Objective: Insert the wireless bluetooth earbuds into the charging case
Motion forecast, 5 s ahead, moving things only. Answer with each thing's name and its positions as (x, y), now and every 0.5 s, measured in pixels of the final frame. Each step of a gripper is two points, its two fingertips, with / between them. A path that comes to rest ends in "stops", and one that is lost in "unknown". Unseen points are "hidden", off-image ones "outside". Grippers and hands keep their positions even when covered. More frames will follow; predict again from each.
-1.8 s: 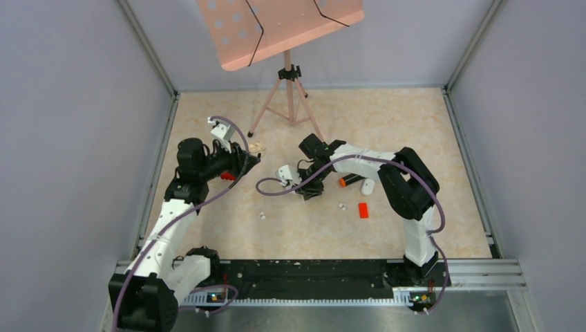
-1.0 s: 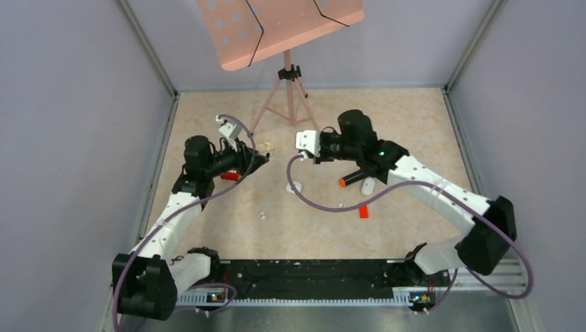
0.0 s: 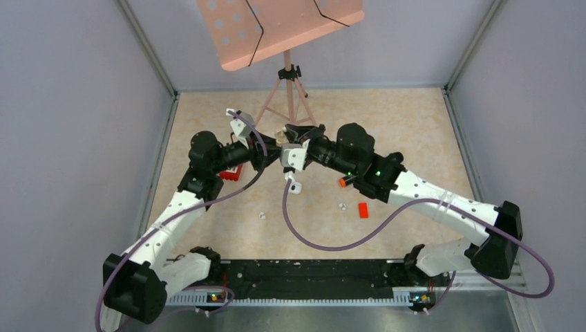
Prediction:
beige earbud: (284, 129) (282, 131) (280, 132) (279, 134) hidden hidden hidden (280, 136) (277, 139) (272, 140) (269, 140)
robot's left gripper: (285, 144)/(288, 149) (285, 142)/(288, 147) (284, 140)/(288, 145) (284, 141)/(287, 146) (284, 141)/(287, 146) (284, 142)/(287, 147) (284, 143)/(287, 148) (281, 138)/(285, 143) (278, 143)/(282, 147) (273, 144)/(277, 149) (270, 144)/(274, 149)
robot's right gripper: (285, 129)/(286, 126) (284, 130)/(285, 126) (281, 131)/(281, 128) (281, 134)/(281, 131) (281, 138)/(281, 127) (282, 140)/(281, 126) (287, 141)/(285, 127) (312, 120)/(315, 106) (347, 141)/(354, 138) (349, 154)/(356, 152) (350, 152)/(355, 151)

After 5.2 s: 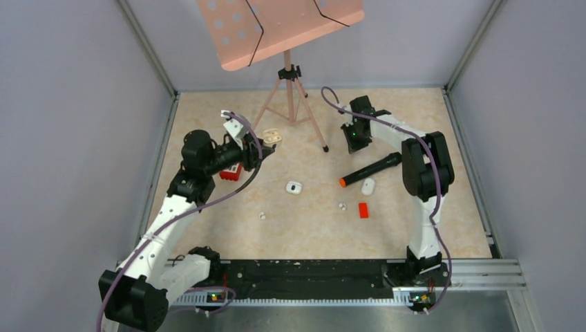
robot's right gripper: (352, 152)/(354, 151) (335, 173)/(335, 170) (327, 198)/(325, 196) (325, 204)/(318, 198) (330, 201)/(330, 192) (325, 201)/(326, 192) (325, 209)/(325, 201) (324, 206)/(324, 199) (322, 204)/(322, 199) (322, 203)/(322, 199) (323, 186)/(323, 183)

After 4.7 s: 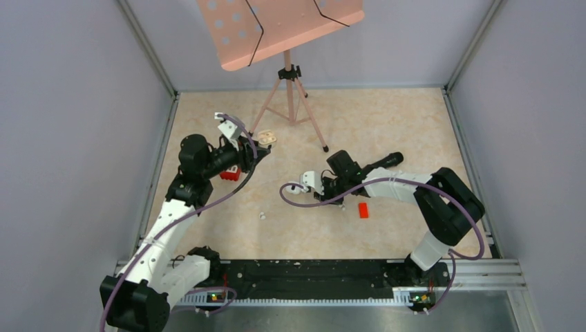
beige charging case: (266, 138) (275, 138) (283, 139) (288, 139) (287, 137) (287, 137) (287, 135) stops
beige earbud: (264, 140) (272, 141) (280, 142) (285, 141) (285, 140) stops
robot's left gripper: (265, 145)/(269, 149) (272, 146)/(276, 150) (285, 147)/(289, 152) (286, 144)/(290, 149) (286, 142)/(290, 148) (286, 142)/(290, 147) (285, 140)/(289, 145) stops
robot's right gripper: (322, 202)/(322, 199) (318, 148)/(318, 145) (302, 133)/(302, 130) (300, 131)/(299, 128) (299, 131)/(298, 128) (298, 131)/(298, 129) (296, 132)/(295, 130) (295, 130)/(294, 128) (297, 125)/(296, 123) (295, 128)/(294, 126) (295, 132)/(294, 130)

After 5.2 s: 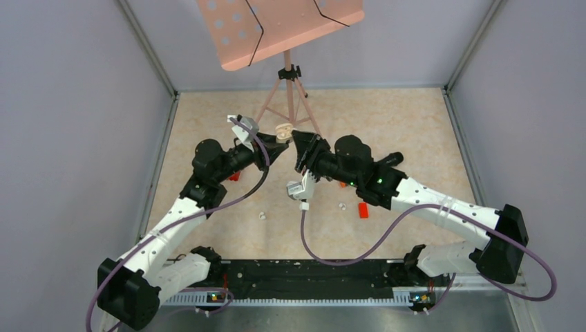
beige charging case: (284, 133) (287, 138) (293, 148) (295, 156) (293, 159) (292, 161) (292, 161) (291, 161) (289, 161) hidden (272, 179)
beige earbud: (281, 137) (285, 141) (288, 147) hidden hidden hidden hidden hidden hidden hidden hidden
beige earbud: (290, 133) (292, 140) (295, 146) hidden hidden hidden hidden hidden hidden hidden hidden
robot's left gripper: (283, 139)/(288, 144) (286, 142)/(290, 147) (291, 151)/(294, 158) (293, 158)/(295, 165) (292, 160)/(294, 167) (292, 160)/(294, 168) (292, 160)/(294, 167) (293, 161)/(295, 168) (291, 157)/(294, 163) (281, 179)/(285, 181) (267, 185)/(271, 185)
robot's right gripper: (297, 138)/(292, 133) (302, 137)/(297, 119) (314, 153)/(313, 133) (314, 160)/(313, 145) (309, 161)/(308, 147) (305, 163)/(305, 150) (302, 163)/(301, 149) (301, 165)/(300, 148) (303, 163)/(302, 148) (335, 179)/(341, 166) (350, 175)/(358, 165)

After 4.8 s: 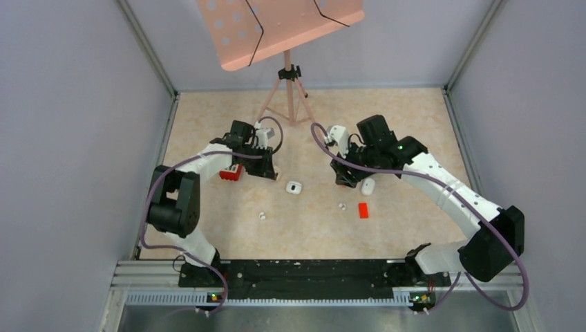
white oval charging case: (368, 186) (368, 186) (368, 186) hidden hidden hidden (351, 169) (318, 170) (308, 169) (306, 165) (308, 153)
robot's left gripper: (271, 178)/(275, 178) (263, 186)/(274, 186) (250, 175)/(266, 178) (249, 173)/(267, 183) (252, 169)/(270, 182) (263, 172)/(277, 190) (278, 159)/(284, 185) (295, 156)/(292, 175) (303, 160)/(300, 172) (304, 163)/(302, 170) (306, 147)/(307, 156)
robot's right gripper: (337, 181)/(344, 168) (359, 178)/(368, 169) (374, 189)/(374, 176) (375, 193)/(369, 181) (374, 194)/(365, 184) (374, 187)/(369, 180) (358, 172)/(356, 163) (320, 175)/(317, 166) (314, 172)/(311, 162) (311, 173)/(308, 163) (320, 148)/(321, 128)

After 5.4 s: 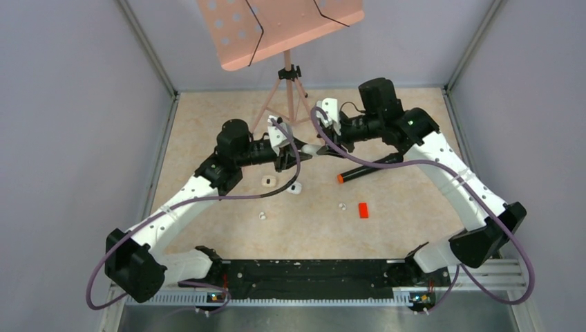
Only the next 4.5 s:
robot's right gripper: (317, 151)/(318, 137) (317, 150)/(317, 145) (318, 148)/(318, 142) (324, 150)/(323, 144) (323, 151)/(322, 145) (322, 150)/(321, 145) (321, 149)/(321, 143) (321, 149)/(321, 143) (323, 143)/(324, 135) (321, 134)/(322, 122)

